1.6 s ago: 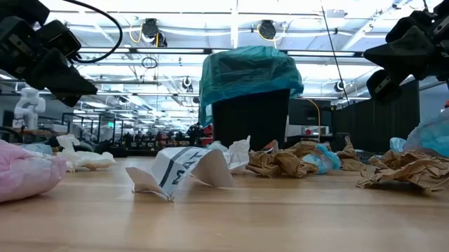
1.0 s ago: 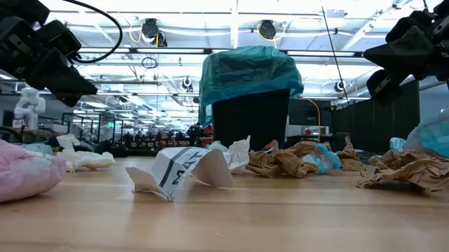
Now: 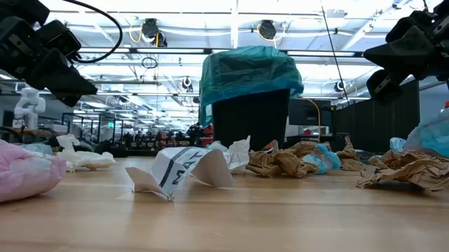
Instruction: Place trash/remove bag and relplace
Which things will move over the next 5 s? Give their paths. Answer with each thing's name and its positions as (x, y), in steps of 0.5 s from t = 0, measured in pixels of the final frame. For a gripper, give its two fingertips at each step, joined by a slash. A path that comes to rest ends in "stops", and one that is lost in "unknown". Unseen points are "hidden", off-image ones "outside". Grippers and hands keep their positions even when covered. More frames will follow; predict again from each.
large crumpled brown paper: (408, 174) (408, 174) (408, 174) (408, 174) (408, 174) (408, 174) (408, 174) (408, 174) (398, 172) (405, 159) (396, 71)
flattened brown paper: (403, 163) (403, 163) (403, 163) (403, 163) (403, 163) (403, 163) (403, 163) (403, 163) (398, 163) (374, 167) (361, 169)
robot's right gripper: (365, 55)/(365, 55) (348, 71)/(348, 71) (361, 82)/(361, 83) (354, 36)/(354, 36) outside (402, 5)/(402, 5) (415, 26)/(397, 36) (442, 75)/(386, 86) outside/(406, 165) (423, 192)/(409, 190) (413, 80)/(413, 80)

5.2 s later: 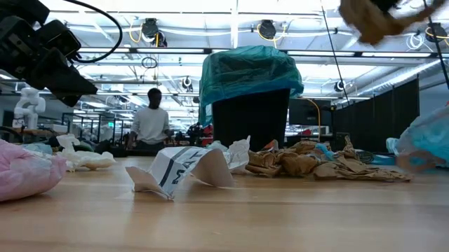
large crumpled brown paper: (384, 17) hidden (260, 11) hidden hidden hidden hidden hidden hidden hidden hidden
flattened brown paper: (361, 169) (361, 169) (361, 169) (361, 169) (361, 169) (361, 169) (361, 169) (358, 169) (340, 163) (344, 91) hidden
robot's right gripper: (371, 21)/(371, 21) outside (250, 13)/(251, 14) (243, 54)/(249, 57) (274, 34)/(277, 41) outside/(335, 2) (362, 14)/(342, 36) (373, 141)/(346, 142) (340, 190)/(328, 187) (332, 97)/(332, 97) outside

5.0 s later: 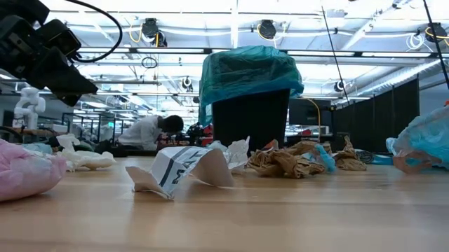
black bin with teal liner: (250, 103) (250, 103) (250, 103) (250, 103) (250, 103) (250, 103) (250, 103) (250, 103) (250, 103) (247, 103) (240, 102)
robot's left gripper: (95, 93)/(92, 91) (95, 94)/(94, 90) (107, 52)/(106, 51) (114, 51)/(114, 50) (114, 11)/(114, 11) (119, 8)/(119, 8) (128, 3)/(128, 3) outside outside stops
robot's right gripper: outside outside outside (246, 40)/(246, 40) (234, 60)/(239, 63) (251, 35)/(263, 45) (318, 23)/(327, 31) (337, 75)/(338, 80) (316, 126)/(316, 129) (304, 152)/(304, 153) (319, 164)/(319, 164)

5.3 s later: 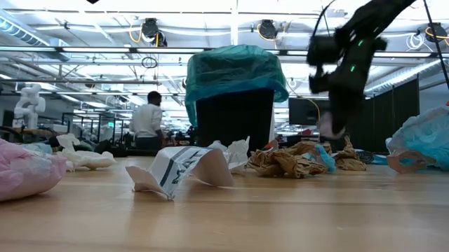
small pale pink wad: (330, 127) (341, 42) hidden hidden (227, 39) hidden hidden hidden hidden hidden hidden
crumpled blue and white wad: (319, 159) (319, 159) (319, 159) (319, 159) (319, 159) (319, 159) (319, 159) (319, 159) (318, 156) (328, 149) (340, 46)
robot's left gripper: outside outside outside (150, 6)/(150, 4) (145, 19)/(145, 18) stops
robot's right gripper: (335, 132)/(335, 132) (343, 48)/(343, 49) outside (232, 38)/(234, 41) (225, 33)/(234, 45) (266, 14)/(274, 29) (331, 32)/(336, 46) (316, 97)/(321, 108) (315, 162)/(320, 164) (329, 156)/(329, 156) (343, 26)/(343, 27)

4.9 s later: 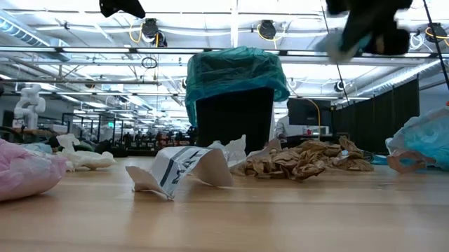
crumpled blue and white wad: (340, 46) hidden (250, 0) (232, 29) (239, 39) hidden hidden hidden hidden hidden hidden
robot's left gripper: (144, 18)/(144, 17) (144, 18)/(144, 17) (145, 18)/(145, 16) (145, 18)/(145, 16) (148, 19)/(148, 18) (151, 32)/(151, 31) (113, 70)/(116, 68) (92, 99)/(106, 103) (51, 127)/(73, 132) (30, 151)/(59, 156) (38, 165)/(48, 166)
robot's right gripper: (344, 50)/(344, 51) outside (242, 0)/(243, 1) (224, 34)/(230, 39) (224, 34)/(234, 45) (264, 16)/(273, 27) outside/(312, 7) outside/(318, 4) outside outside outside

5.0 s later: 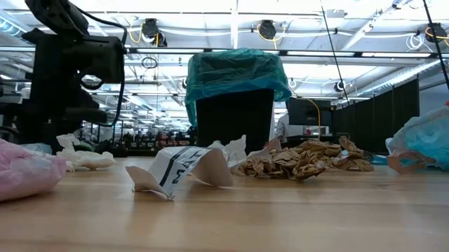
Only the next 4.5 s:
small brown paper wad: (49, 143) (107, 95) (164, 46) (219, 27) hidden hidden hidden hidden hidden hidden
crumpled light blue wad: (37, 153) (37, 153) (38, 153) (39, 153) (39, 153) (39, 153) (39, 153) (39, 153) (38, 155) (52, 145)
robot's left gripper: (38, 165)/(48, 166) (98, 131)/(99, 131) (169, 39)/(170, 39) (226, 27)/(227, 26) (232, 43)/(240, 33) (186, 19)/(191, 8) (114, 38)/(121, 30) (45, 115)/(63, 111) (10, 160)/(33, 159) (54, 146)/(56, 145)
robot's right gripper: outside outside outside/(342, 7) outside/(339, 14) outside/(337, 12) stops

